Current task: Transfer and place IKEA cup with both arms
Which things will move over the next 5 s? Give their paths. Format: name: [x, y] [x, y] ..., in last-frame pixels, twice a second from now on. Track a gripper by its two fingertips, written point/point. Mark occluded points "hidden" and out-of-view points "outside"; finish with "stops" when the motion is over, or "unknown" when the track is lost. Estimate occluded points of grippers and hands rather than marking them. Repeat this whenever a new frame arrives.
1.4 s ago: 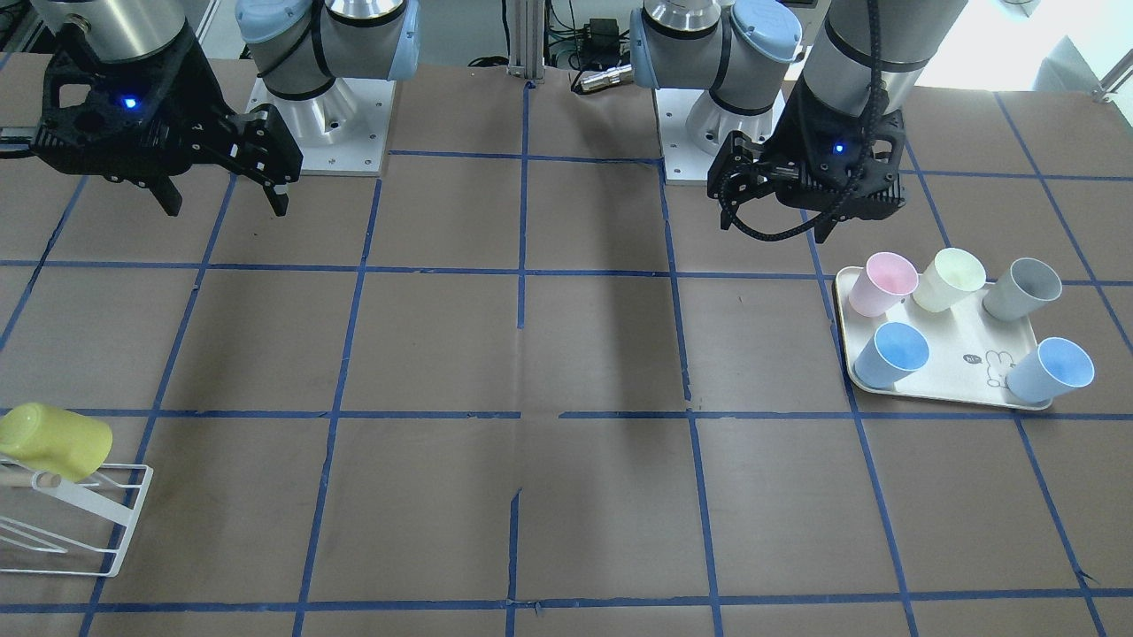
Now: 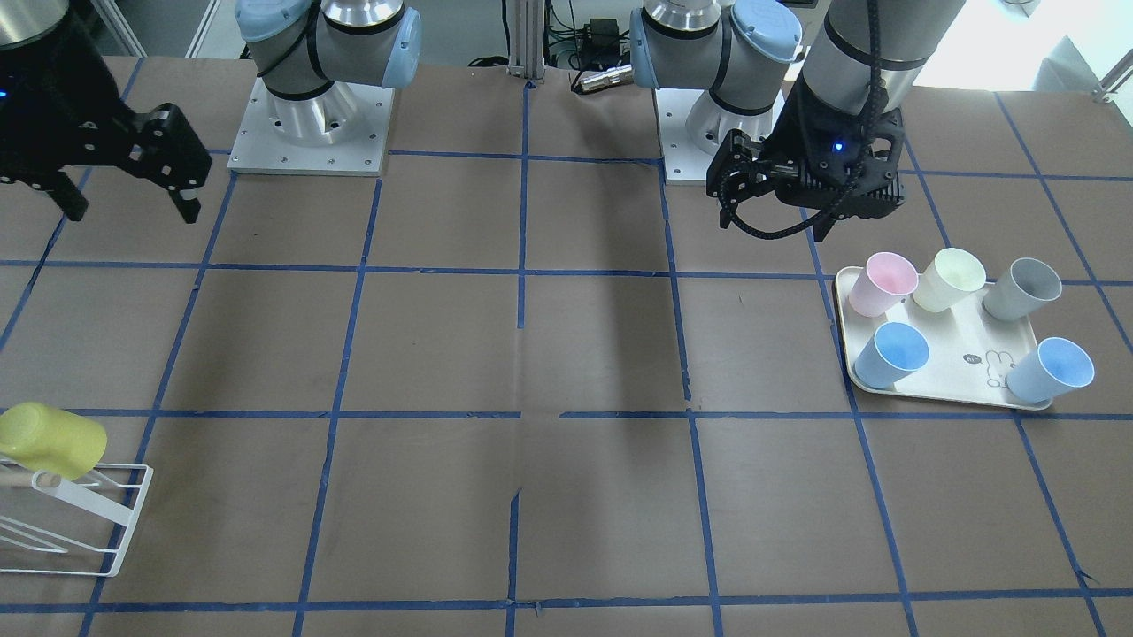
robot's right gripper: [193, 217]/[89, 215] [59, 266]/outside [39, 367]/outside [60, 393]/outside [66, 388]/outside [61, 400]/outside [70, 408]/outside [72, 409]/[5, 463] [65, 396]/outside [66, 397]/outside [68, 403]/[4, 451]

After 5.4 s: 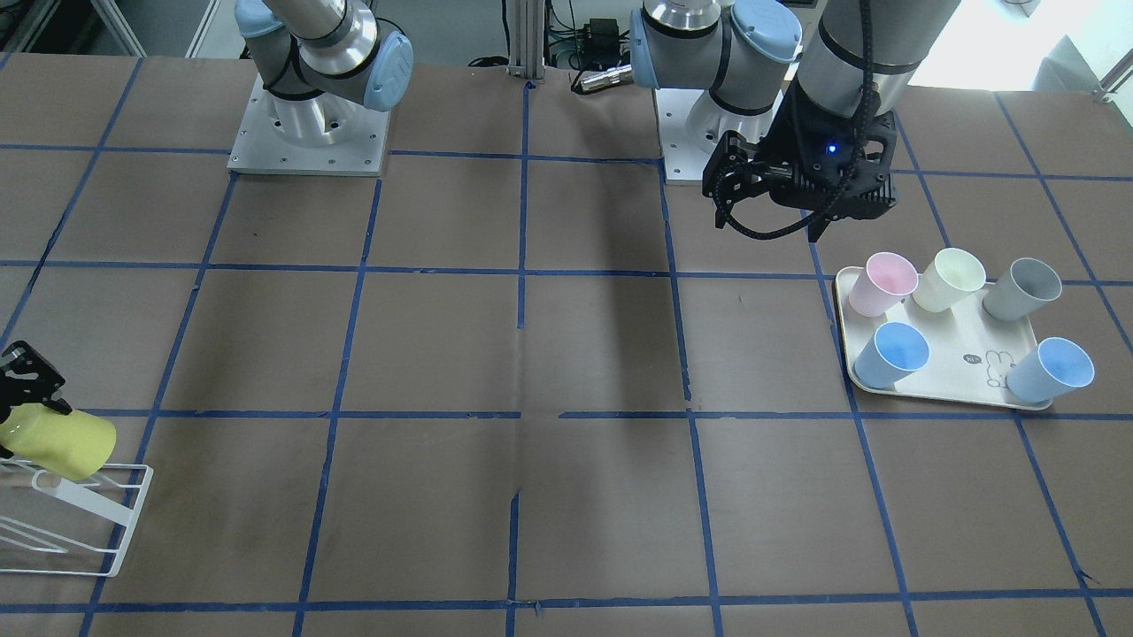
yellow cup: [60, 441] [69, 398] [79, 354] [88, 311] [175, 262] [264, 212] [308, 174] [337, 153] [366, 140] [386, 132] [395, 130]
robot's left gripper: [806, 236]/[723, 224] [806, 237]/[723, 224] [807, 237]/[723, 224] [784, 231]/[706, 213] [758, 218]/[703, 194] [680, 212]/[664, 191] [584, 206]/[579, 189] [513, 183]/[506, 165] [471, 171]/[465, 147] [436, 161]/[428, 133] [422, 152]/[415, 128]
robot's right gripper: [62, 408]/[10, 446] [29, 394]/outside [8, 332]/outside [83, 276]/[25, 309] [203, 222]/[170, 259] [267, 169]/[255, 207] [280, 142]/[288, 179] [286, 110]/[305, 145] [310, 106]/[330, 138] [358, 103]/[373, 136] [364, 102]/[378, 134]

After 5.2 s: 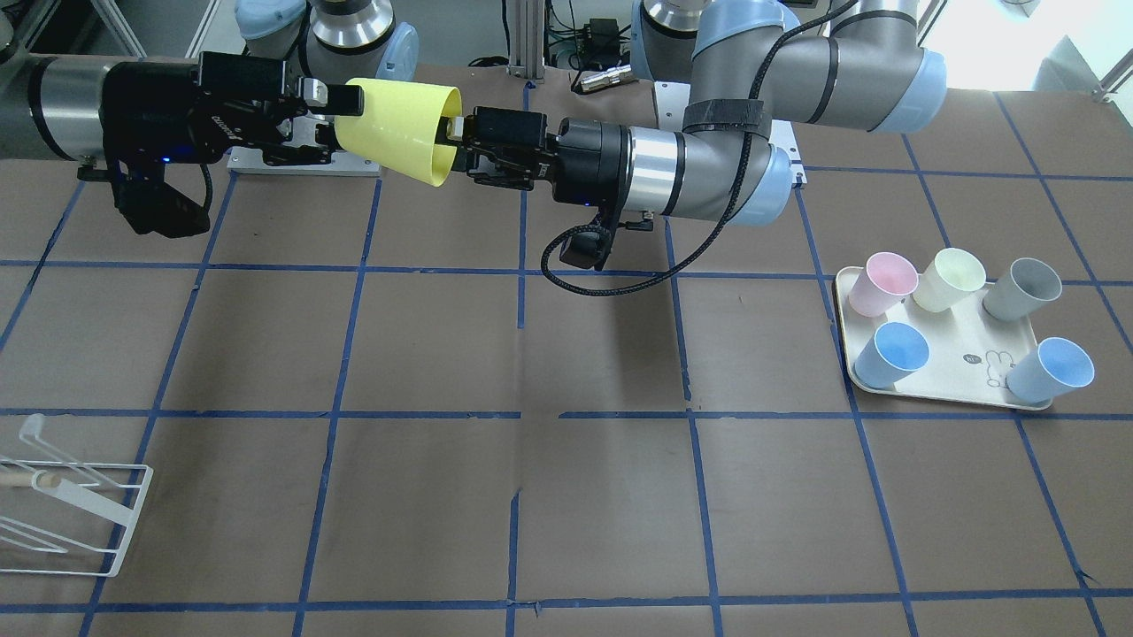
yellow cup: [400, 129] [403, 115] [440, 128] [540, 192] [703, 239] [896, 279] [1000, 317] [1018, 342] [1004, 359] [990, 377] [985, 372]
cream cup: [949, 280] [949, 280] [949, 280] [949, 280] [949, 280] [949, 280] [949, 280] [950, 279] [951, 279] [952, 278] [953, 304]
robot's left gripper: [418, 143]/[412, 122] [412, 122]/[411, 120] [429, 131]/[429, 130] [556, 206]/[555, 205] [748, 264]/[746, 264] [934, 284]/[931, 284] [1049, 329]/[1046, 328] [1030, 364]/[1027, 363] [1010, 373]/[1008, 372] [1011, 389]/[1009, 388] [1014, 378]/[1011, 377]
robot's right gripper: [365, 102]/[379, 133] [359, 98]/[377, 135] [339, 96]/[363, 137] [322, 93]/[337, 138] [327, 104]/[313, 140] [344, 164]/[284, 179] [317, 205]/[235, 205] [291, 232]/[198, 227] [287, 247]/[188, 243] [306, 229]/[210, 230] [314, 216]/[219, 219]

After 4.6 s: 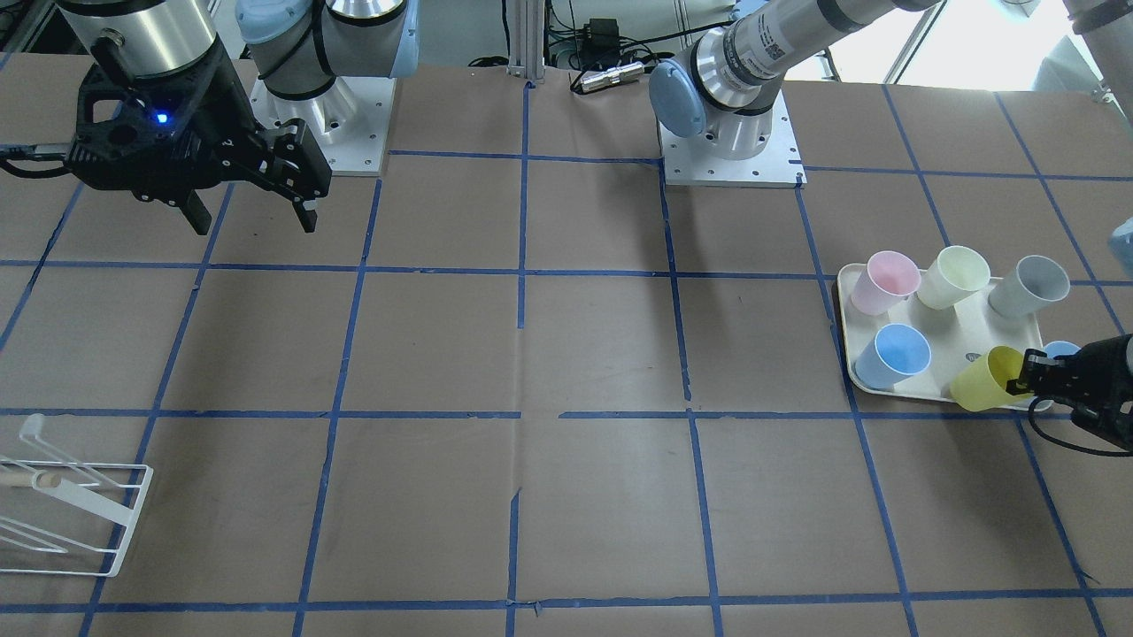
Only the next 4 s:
pink cup: [887, 281] [873, 276] [860, 271] stops
cream cup: [952, 278] [953, 308] [954, 336] [953, 333] stops
grey cup: [1029, 287] [1029, 310] [1030, 331] stops
robot's left gripper: [1011, 389]/[1009, 388] [1014, 377]/[1012, 375] [1007, 375]/[1005, 374] [1002, 378]/[1000, 377] [994, 376]/[992, 375] [998, 377]/[990, 373] [1043, 382]/[991, 355] [1026, 356]/[962, 331] [907, 302]/[828, 286]

